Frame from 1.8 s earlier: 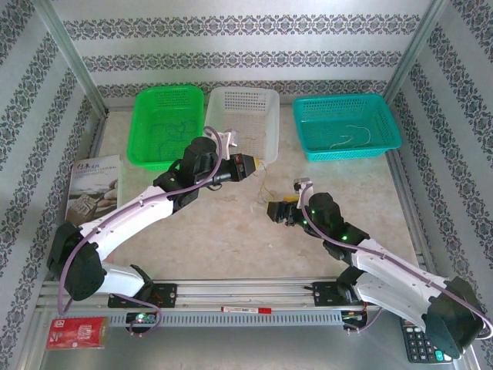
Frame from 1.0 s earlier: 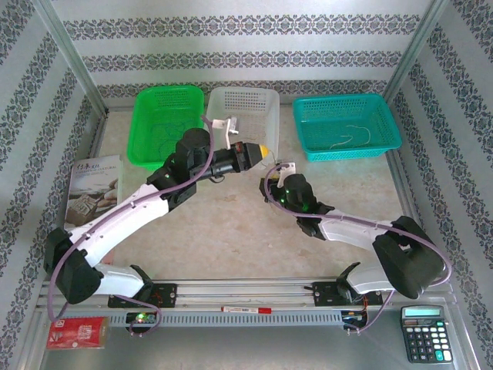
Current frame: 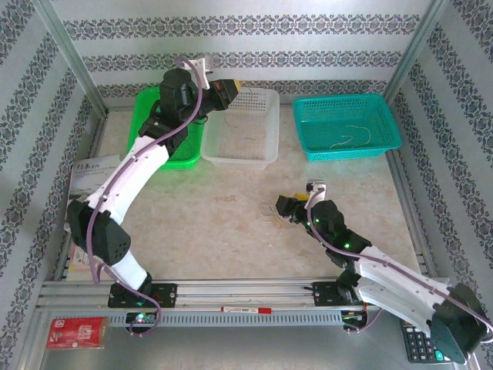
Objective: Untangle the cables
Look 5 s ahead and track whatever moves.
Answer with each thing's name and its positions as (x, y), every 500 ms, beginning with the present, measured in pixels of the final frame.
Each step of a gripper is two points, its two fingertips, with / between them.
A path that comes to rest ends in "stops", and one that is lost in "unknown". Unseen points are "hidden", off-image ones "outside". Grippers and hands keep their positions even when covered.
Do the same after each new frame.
yellow cable: (246, 98) (248, 127) (251, 136) (253, 143) stops
yellow cable: (275, 217) (275, 217) (275, 217) (275, 217) (275, 217) (275, 217) (270, 205) (265, 185) (260, 164) (253, 153) (242, 147)
robot's left gripper: (237, 84)/(237, 84) (237, 91)/(248, 90) (227, 100)/(249, 99) (217, 180)/(235, 175) (216, 174)/(233, 168) (216, 172)/(233, 166) (217, 172)/(234, 168) (218, 180)/(234, 177) (208, 180)/(226, 176) (207, 179)/(225, 176) (216, 188)/(235, 186)
robot's right gripper: (279, 195)/(294, 195) (289, 204)/(304, 206) (286, 211)/(300, 212) (277, 221)/(286, 220) (271, 219)/(279, 218) (273, 222)/(273, 222) (267, 202)/(267, 202) (266, 193)/(266, 193) (261, 165)/(261, 165) (244, 137)/(257, 138) (271, 182)/(284, 183)

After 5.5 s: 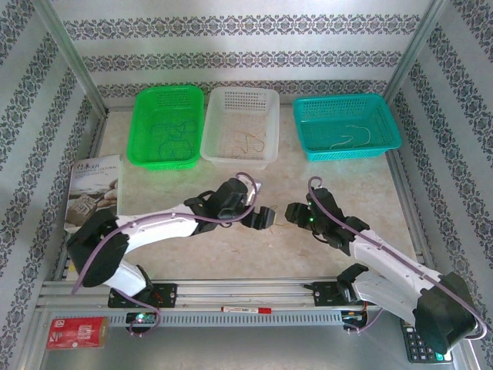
yellow cable: (274, 220) (274, 220) (274, 220) (274, 213) (275, 183) (255, 133) (240, 115) (235, 147) stops
robot's left gripper: (252, 207)/(272, 216) (263, 214)/(279, 222) (266, 217)/(273, 221) (268, 219)/(268, 219) (255, 223)/(256, 223) (253, 222)/(255, 223) (243, 204)/(263, 210) (212, 193)/(236, 195) (209, 191)/(232, 192) (213, 196)/(236, 196) (213, 197)/(236, 197)
robot's right gripper: (289, 211)/(301, 215) (293, 219)/(302, 223) (284, 223)/(293, 226) (285, 216)/(285, 216) (285, 164)/(285, 164) (279, 121)/(279, 121) (254, 95)/(254, 95) (246, 109)/(259, 111) (255, 181)/(269, 180) (258, 213)/(272, 211) (253, 219)/(263, 217)

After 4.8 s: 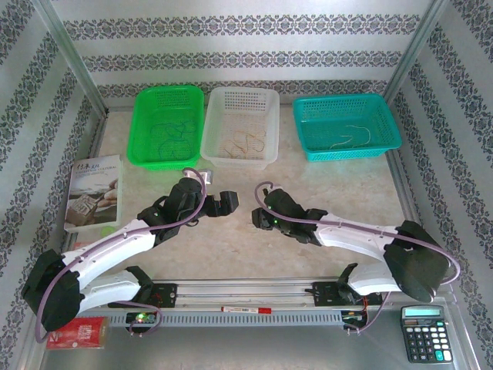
white cable: (260, 220) (258, 223) (247, 197) (259, 198) (259, 199) (257, 197) (257, 197) (256, 197) (248, 177) (221, 154) (201, 147)
white cable: (260, 221) (259, 224) (247, 198) (259, 199) (260, 200) (258, 198) (258, 198) (260, 199) (255, 187) (243, 186) (232, 187)
robot's left gripper: (213, 197)/(236, 197) (213, 197)/(236, 197) (212, 197)/(235, 197) (218, 196)/(239, 197) (230, 198)/(243, 193) (242, 194)/(249, 188) (248, 192)/(253, 187) (252, 189)/(252, 189) (236, 153)/(236, 153) (219, 132)/(219, 132) (175, 112)/(175, 112)
robot's right gripper: (255, 215)/(266, 214) (254, 223)/(255, 223) (258, 191)/(258, 191) (267, 188)/(267, 188) (267, 191)/(267, 191) (266, 188)/(266, 188) (265, 188)/(265, 188) (269, 189)/(269, 189) (282, 217)/(282, 217) (285, 222)/(285, 222) (289, 222)/(289, 222)

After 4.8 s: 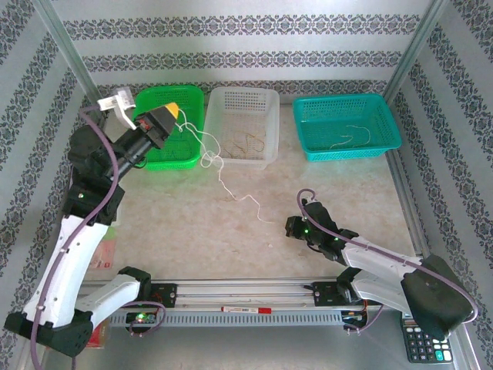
white cable: (203, 143) (199, 154) (202, 155) (210, 151) (218, 150) (225, 154) (232, 159) (240, 161) (243, 160) (243, 160) (244, 155)
white cable: (235, 190) (227, 184) (226, 181) (231, 181) (234, 183) (237, 188) (240, 194) (240, 200) (242, 205) (245, 206) (246, 207)
robot's left gripper: (177, 106)/(177, 106) (173, 132)/(173, 132) (186, 125)/(186, 125) (194, 117)/(194, 117) (206, 122)/(206, 122) (223, 132)/(223, 132) (224, 135)/(224, 135) (224, 145)/(226, 144) (211, 159)/(225, 164) (221, 179)/(236, 192) (242, 182)/(256, 196)
robot's right gripper: (288, 222)/(288, 222) (300, 214)/(300, 214) (287, 211)/(292, 212) (266, 197)/(280, 194) (253, 176)/(266, 170) (246, 173)/(258, 164) (238, 167)/(248, 162) (249, 153)/(249, 153) (256, 142)/(256, 142) (255, 143)/(255, 143) (247, 147)/(247, 147)

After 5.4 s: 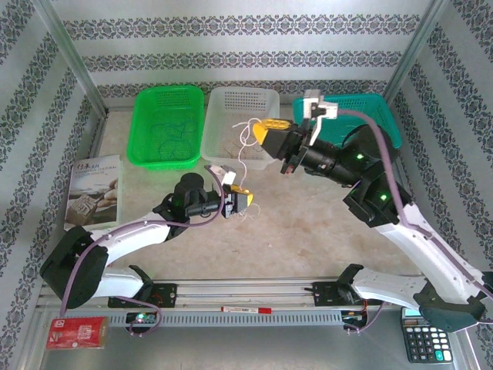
white cable: (246, 148) (271, 119) (316, 123) (317, 123) (318, 125) stops
white cable: (247, 210) (239, 240) (239, 240) (239, 240) (239, 240) (239, 240) (239, 240) (240, 234) (242, 223) (243, 213) (242, 200)
robot's left gripper: (249, 193)/(253, 196) (246, 204)/(247, 205) (241, 192)/(243, 194) (237, 188)/(241, 190) (227, 185)/(241, 189) (219, 200)/(237, 203) (239, 213)/(250, 216) (244, 222)/(245, 222) (248, 203)/(248, 203) (247, 196)/(247, 196) (247, 193)/(247, 193)
robot's right gripper: (254, 127)/(254, 127) (293, 87)/(293, 87) (323, 97)/(323, 97) (328, 85)/(341, 94) (300, 107)/(313, 113) (268, 194)/(282, 195) (280, 199)/(294, 201) (279, 199)/(293, 202) (272, 198)/(285, 200) (257, 196)/(269, 196) (251, 181)/(251, 181)

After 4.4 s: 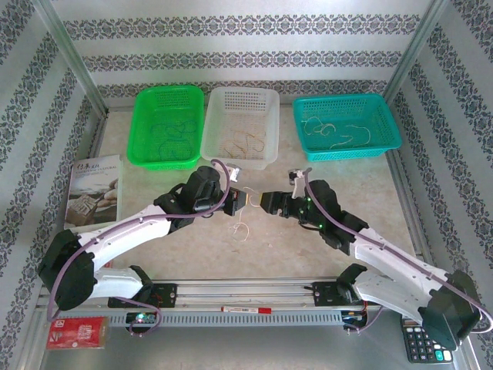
white cable: (243, 215) (242, 203) (240, 191) (240, 178) (241, 164) (239, 151) (246, 152) (269, 143) (257, 151) (253, 156) (261, 142)
robot's left gripper: (247, 197)/(247, 197) (247, 193)/(247, 193) (247, 184)/(247, 184) (242, 185)/(252, 191) (248, 183)/(258, 188) (252, 184)/(257, 187) (246, 194)/(246, 194) (238, 199)/(245, 203) (239, 170)/(255, 185) (248, 177)/(263, 193) (256, 191)/(257, 192)
robot's right gripper: (260, 196)/(273, 196) (254, 190)/(254, 190) (244, 159)/(244, 159) (237, 147)/(237, 147) (233, 137)/(233, 137) (236, 119)/(236, 119) (257, 105)/(257, 105) (275, 95)/(275, 95) (267, 109)/(267, 109) (259, 115)/(259, 115) (287, 88)/(287, 88)

